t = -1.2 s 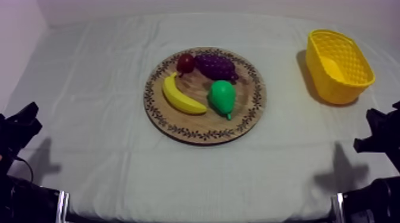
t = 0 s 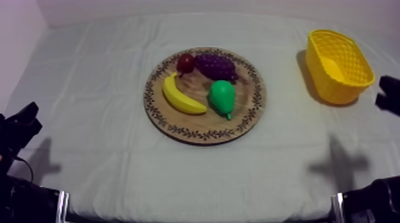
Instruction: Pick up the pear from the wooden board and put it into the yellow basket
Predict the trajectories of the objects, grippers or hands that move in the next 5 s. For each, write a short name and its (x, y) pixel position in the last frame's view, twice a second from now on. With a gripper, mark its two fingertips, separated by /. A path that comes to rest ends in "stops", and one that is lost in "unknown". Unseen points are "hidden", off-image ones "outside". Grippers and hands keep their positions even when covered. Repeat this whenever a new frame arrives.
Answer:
green toy pear: (222, 98) (222, 98) (222, 98) (222, 98) (222, 98) (222, 98) (222, 98) (222, 98) (222, 98) (242, 77) (265, 51)
robot's right gripper: (378, 85)/(378, 85) (391, 24)/(391, 24) (350, 3)/(351, 3) (301, 20)/(305, 20) (248, 38)/(286, 41) (228, 59)/(268, 60) (212, 82)/(250, 79) (210, 94)/(246, 90) (212, 97)/(241, 93) (219, 96)/(242, 94) (244, 62)/(270, 63)

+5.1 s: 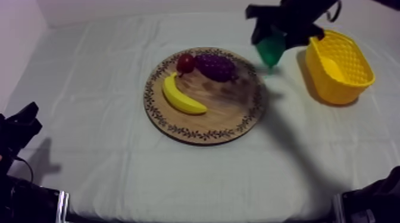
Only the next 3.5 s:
green toy pear: (270, 46) (304, 42) (338, 38) (352, 47) (337, 68) (330, 64) (334, 63) (334, 63)
robot's right gripper: (257, 48)/(282, 50) (325, 11)/(347, 21) (355, 21)/(374, 34) (338, 44)/(358, 54) (358, 34)/(384, 51) (392, 31)/outside (393, 71)/outside (366, 119)/(366, 119)

